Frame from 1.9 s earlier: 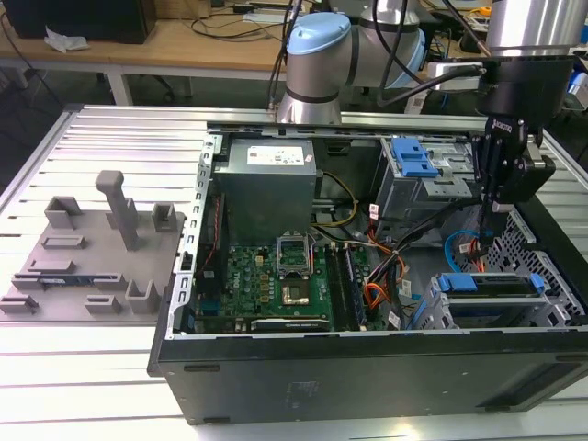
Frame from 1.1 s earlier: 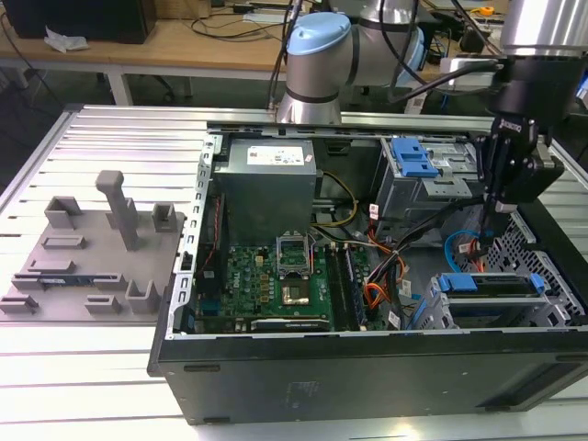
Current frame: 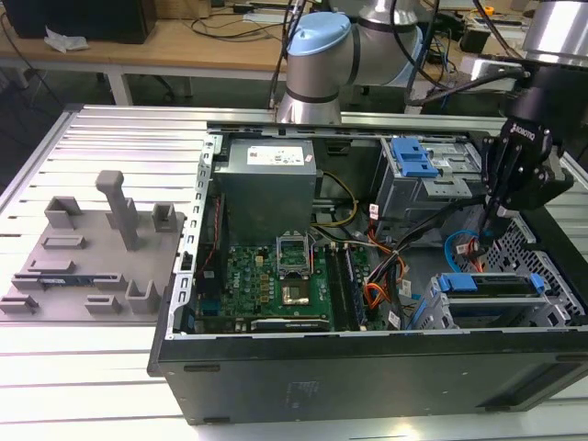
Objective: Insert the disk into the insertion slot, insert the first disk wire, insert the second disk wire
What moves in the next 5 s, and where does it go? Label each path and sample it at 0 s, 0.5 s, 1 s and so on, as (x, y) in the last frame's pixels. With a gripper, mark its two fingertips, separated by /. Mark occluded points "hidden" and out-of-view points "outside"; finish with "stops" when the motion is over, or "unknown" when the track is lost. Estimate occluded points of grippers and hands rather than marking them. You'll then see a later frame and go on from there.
orange and red power cable: (475, 253) (477, 253) (479, 254) (482, 255) (484, 256) stops
gripper: (491, 229)/(493, 232) (492, 232)/(494, 236) (499, 236)/(502, 240) (509, 249)/(511, 253) (511, 250)/(514, 254) (515, 255)/(519, 259) (518, 259)/(521, 263) (518, 261)/(522, 265) (518, 261)/(522, 265) (518, 262)/(522, 266) (516, 258)/(519, 262)

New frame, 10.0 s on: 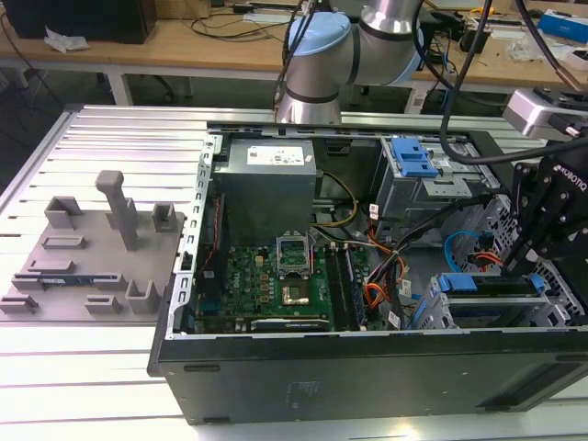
gripper: (516, 265)/(519, 270) (516, 266)/(519, 271) (515, 267)/(519, 272) (514, 269)/(517, 274) (513, 271)/(516, 275) (511, 275)/(514, 279) (509, 270)/(516, 279) (522, 247)/(532, 262) (532, 233)/(544, 247) stops

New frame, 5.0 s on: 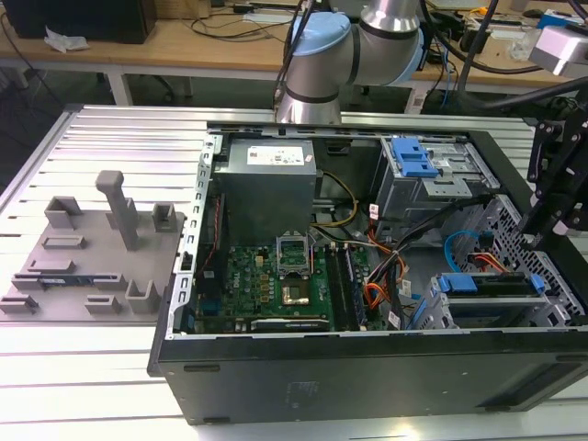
gripper: (532, 233)/(544, 247) (532, 233)/(544, 248) (529, 228)/(541, 242) (521, 216)/(532, 228) (510, 209)/(521, 221) (498, 211)/(509, 222) (487, 216)/(498, 227) (489, 220)/(502, 231) (484, 223)/(497, 234) (479, 225)/(492, 236) (480, 227)/(494, 238)

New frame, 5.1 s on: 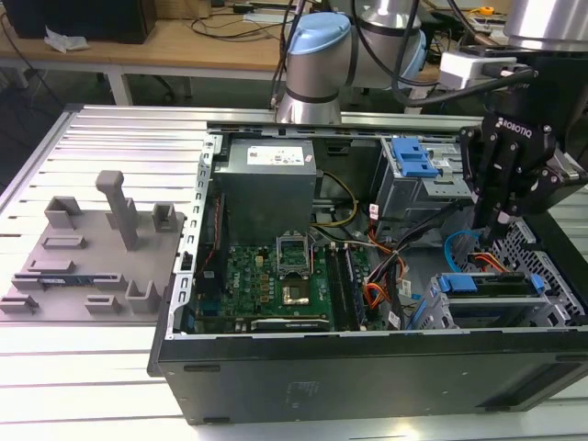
blue SATA data cable: (459, 246) (459, 246) (459, 246) (459, 246) (456, 246) (455, 246) (455, 246) (454, 246) (451, 246) (448, 246) (445, 245)
gripper: (481, 227)/(494, 238) (481, 230)/(494, 241) (480, 233)/(493, 244) (479, 232)/(493, 243) (481, 234)/(489, 240) (481, 234)/(488, 240) (482, 236)/(486, 239) (482, 236)/(486, 239) (481, 236)/(485, 239) (476, 231)/(480, 234) (468, 231)/(471, 235)

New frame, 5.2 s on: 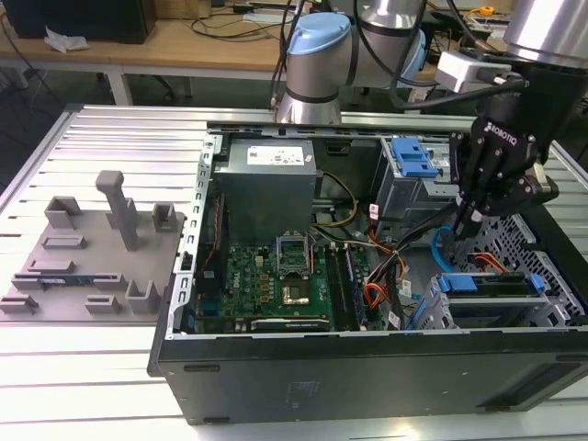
blue SATA data cable: (444, 245) (444, 244) (444, 242) (445, 241) (445, 241) (445, 241) (446, 242) (453, 242) (455, 242) (460, 244) (465, 247)
gripper: (462, 231)/(465, 234) (456, 223)/(459, 226) (457, 219)/(460, 223) (458, 219)/(460, 222) (458, 221)/(460, 225) (457, 221)/(459, 225) (459, 222)/(461, 225) (471, 223)/(473, 227) (476, 226)/(478, 230) (487, 224)/(489, 228) (494, 237)/(497, 241)

